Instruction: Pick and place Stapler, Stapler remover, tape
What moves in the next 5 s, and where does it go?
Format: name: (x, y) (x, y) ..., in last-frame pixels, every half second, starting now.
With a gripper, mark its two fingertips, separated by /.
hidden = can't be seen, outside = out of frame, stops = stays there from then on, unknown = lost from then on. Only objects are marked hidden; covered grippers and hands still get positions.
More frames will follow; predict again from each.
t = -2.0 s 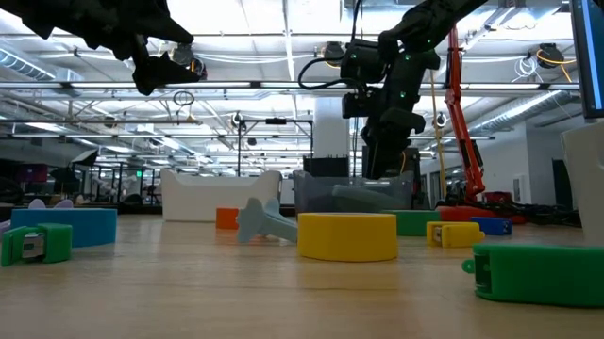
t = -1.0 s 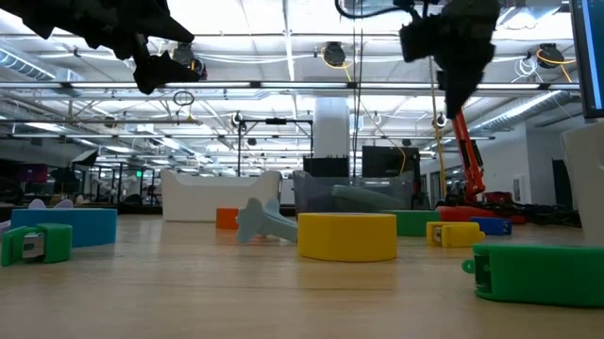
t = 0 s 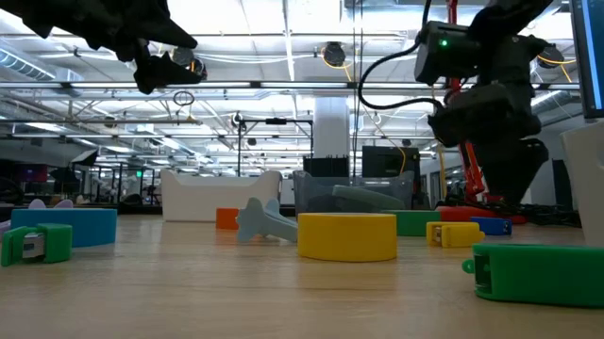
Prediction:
small blue stapler: (491, 226) (491, 226) (491, 226) (483, 212) (431, 148) (374, 102) (367, 127) (368, 146) (368, 173) (373, 182) (375, 183)
robot's right gripper: (490, 194)/(509, 206) (470, 207)/(492, 219) (484, 229)/(506, 235) (496, 231)/(506, 234) (479, 183)/(485, 189) (357, 92)/(359, 98) (359, 125)/(360, 129) (365, 151)/(367, 153) (366, 180)/(367, 179) (377, 186)/(378, 185) (378, 186)/(378, 185)

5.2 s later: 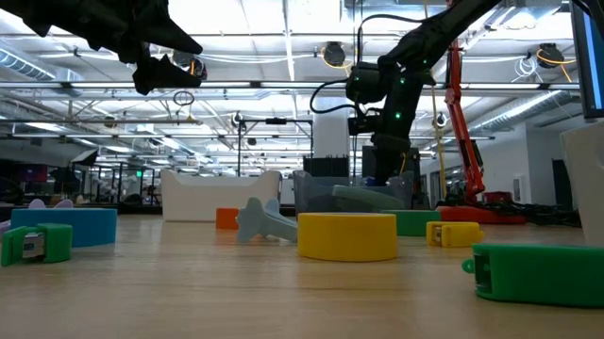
small yellow stapler: (454, 234) (454, 234) (454, 234) (454, 234) (454, 234) (454, 234) (454, 234) (453, 234) (453, 234) (445, 223) (408, 164)
robot's left gripper: (202, 83)/(203, 51) (202, 83)/(203, 51) (202, 83)/(203, 51) (202, 83)/(203, 51) (202, 83)/(203, 51) (203, 81)/(201, 51) (197, 83)/(186, 53) stops
robot's right gripper: (378, 187)/(378, 185) (377, 184)/(378, 182) (363, 113)/(362, 117) (395, 87)/(385, 95) (422, 112)/(405, 124) (447, 156)/(421, 170) (465, 203)/(434, 210) (457, 207)/(430, 211) (467, 241)/(438, 240) (461, 247)/(442, 245) (432, 209)/(426, 210)

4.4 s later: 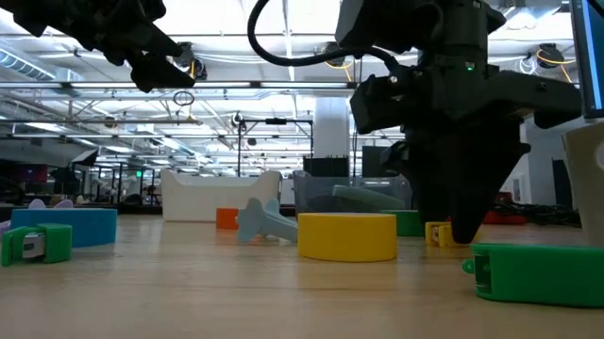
small yellow stapler: (452, 234) (415, 176) (382, 129) (364, 126) (355, 137) (359, 168) (373, 182) (383, 184) (385, 186) (374, 180) (350, 167)
robot's left gripper: (195, 83)/(183, 53) (195, 83)/(183, 53) (198, 79)/(186, 47) (200, 76)/(192, 44) (202, 77)/(197, 46) (201, 81)/(203, 53) stops
robot's right gripper: (464, 247)/(441, 245) (441, 226)/(435, 226) (353, 99)/(351, 103) (342, 93)/(343, 94) (349, 146)/(349, 145) (352, 177)/(352, 176) (376, 185)/(376, 184) (379, 185)/(378, 184) (383, 193)/(382, 192) (376, 184)/(375, 183) (344, 166)/(343, 166)

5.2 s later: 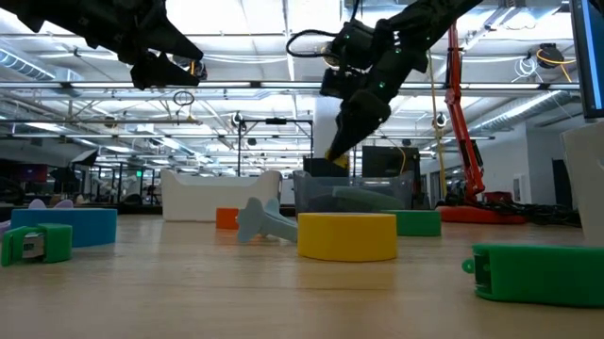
small yellow stapler: (337, 158) (319, 167) (320, 180) hidden hidden hidden hidden hidden hidden hidden hidden
robot's left gripper: (201, 82)/(204, 56) (201, 82)/(204, 56) (201, 83)/(204, 57) (201, 83)/(204, 57) (201, 83)/(204, 57) (200, 83)/(205, 56) (200, 84)/(205, 55) (199, 85)/(206, 53) (203, 65)/(207, 23) (191, 61)/(189, 9) (164, 81)/(115, 42)
robot's right gripper: (329, 156)/(329, 156) (314, 165)/(314, 165) (313, 180)/(313, 180) (316, 182)/(316, 182) (317, 177)/(317, 176) (324, 126)/(324, 126) (375, 76)/(375, 76) (413, 92)/(413, 92) (439, 93)/(439, 93) (444, 101)/(444, 101) (442, 100)/(442, 101)

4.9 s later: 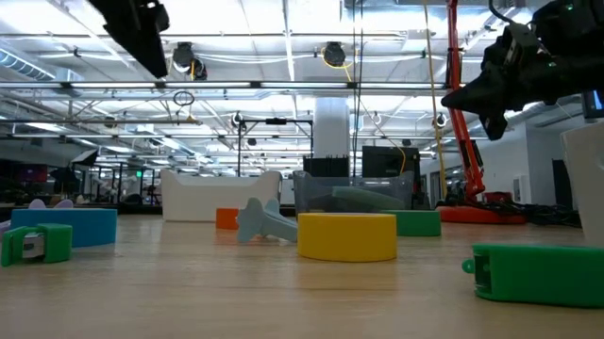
small green stapler: (37, 244) (37, 244) (37, 244) (37, 244) (37, 244) (37, 244) (34, 245) (19, 247) (15, 248) (148, 185) (292, 92)
robot's left gripper: (165, 74)/(135, 32) (153, 100)/(53, 66) (140, 124)/(10, 105) (118, 175)/outside (105, 210)/outside (102, 251)/outside (75, 261)/outside (38, 273)/outside (27, 275)/outside (157, 200)/(145, 202) (316, 77)/(318, 75)
robot's right gripper: (442, 102)/(442, 103) (442, 93)/(442, 93) (443, 92)/(443, 92) (443, 92)/(443, 92) (443, 92)/(443, 92) (443, 92)/(443, 92) (443, 92)/(443, 92) (443, 92)/(443, 92) (443, 92)/(443, 92) (448, 68)/(447, 69) (458, 28)/(454, 36)

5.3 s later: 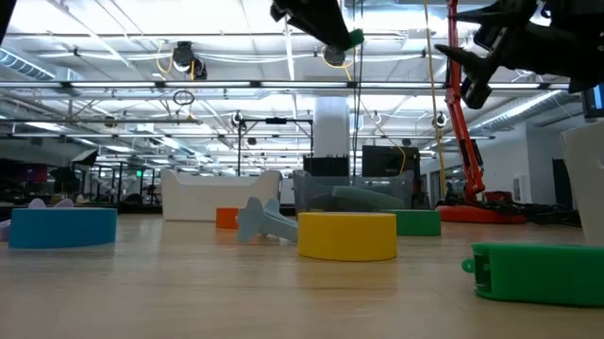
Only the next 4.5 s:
small green stapler: (348, 40) (347, 55) (345, 59) (347, 57) (350, 53) (353, 51) (353, 52) (349, 56) (346, 63) (343, 68)
robot's left gripper: (345, 47)/(348, 46) (344, 61)/(347, 62) (344, 63)/(346, 64) (344, 62)/(347, 64) (352, 54)/(355, 55) (355, 52)/(358, 53) stops
robot's right gripper: (445, 20)/(434, 48) (409, 32)/(401, 65) (362, 41)/(360, 68) (355, 44)/(355, 70) (355, 46)/(356, 70) (356, 43)/(356, 65) (356, 47)/(356, 64) (355, 54)/(356, 63) (355, 54)/(356, 63) (356, 60)/(356, 67)

